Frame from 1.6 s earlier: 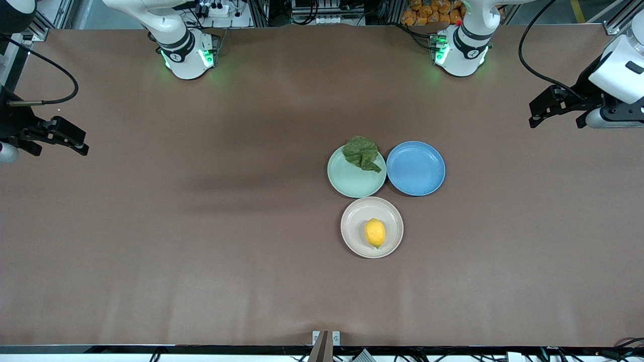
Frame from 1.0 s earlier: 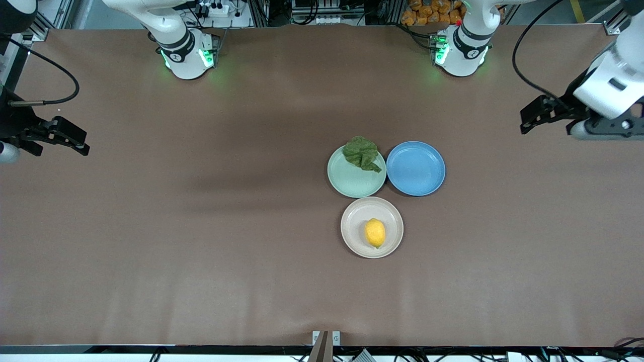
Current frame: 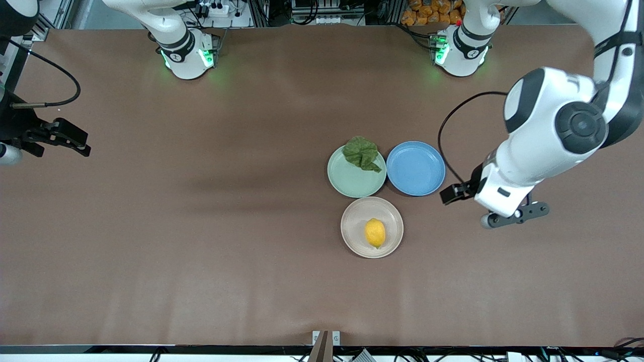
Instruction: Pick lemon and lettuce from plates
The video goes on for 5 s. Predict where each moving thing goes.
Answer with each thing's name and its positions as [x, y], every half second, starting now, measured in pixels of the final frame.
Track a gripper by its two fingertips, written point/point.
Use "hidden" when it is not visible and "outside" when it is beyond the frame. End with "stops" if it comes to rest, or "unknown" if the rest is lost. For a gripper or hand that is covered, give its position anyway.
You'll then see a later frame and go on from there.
yellow lemon: [375, 233] [375, 233] [375, 233] [375, 233] [375, 233] [375, 233] [374, 232] [378, 236] [400, 234] [430, 226] [458, 217]
robot's left gripper: [447, 200]/[480, 193] [416, 223]/[446, 213] [391, 234]/[418, 223] [377, 232]/[405, 225] [366, 236]/[393, 231] [363, 234]/[389, 229] [364, 235]/[384, 231] [364, 237]/[382, 233] [390, 239]/[408, 233] [421, 217]/[440, 212] [451, 208]/[470, 204]
robot's right gripper: [44, 153]/[87, 152] [44, 153]/[87, 153] [44, 153]/[87, 152] [44, 153]/[87, 152] [44, 153]/[87, 152] [44, 153]/[88, 152] [51, 153]/[94, 151] [65, 153]/[109, 149] [93, 151]/[136, 148] [139, 156]/[179, 150] [243, 145]/[278, 139]

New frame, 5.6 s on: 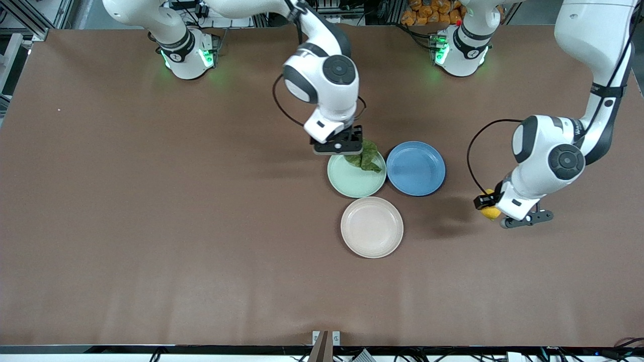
green lettuce leaf: [361, 154] [361, 154] [361, 154] [362, 153] [365, 154] [355, 164] [307, 180] [227, 199] [174, 221] [151, 232] [158, 231]
robot's left gripper: [479, 207]/[498, 203] [490, 213]/[508, 210] [475, 221]/[502, 216] [456, 218]/[483, 212] [466, 191]/[491, 182] [464, 179]/[490, 170] [485, 181]/[515, 171] [498, 168]/[532, 159] [519, 156]/[555, 146] [529, 151]/[567, 146] [518, 147]/[558, 143]
robot's right gripper: [321, 148]/[350, 147] [342, 156]/[368, 157] [347, 162]/[371, 163] [353, 160]/[369, 161] [360, 160]/[365, 160] [357, 167]/[358, 167] [315, 182]/[316, 182] [200, 207]/[201, 207] [146, 231]/[147, 231] [150, 238]/[155, 238] [108, 250]/[136, 247]

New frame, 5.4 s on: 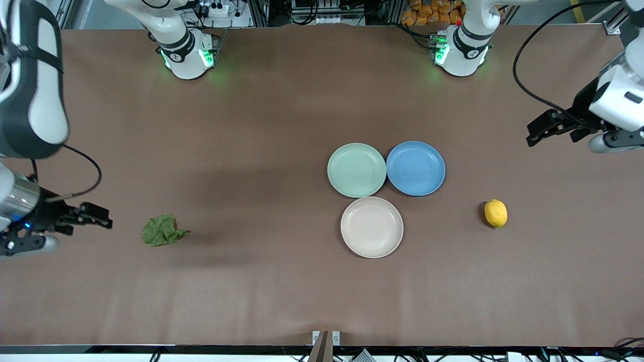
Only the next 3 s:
robot's left gripper: [531, 143]/[571, 139] [539, 134]/[581, 133] [533, 132]/[576, 131] stops
robot's right gripper: [72, 229]/[108, 224] [42, 179]/[82, 179] [20, 172]/[63, 177] [24, 161]/[64, 167] [25, 155]/[62, 161] stops

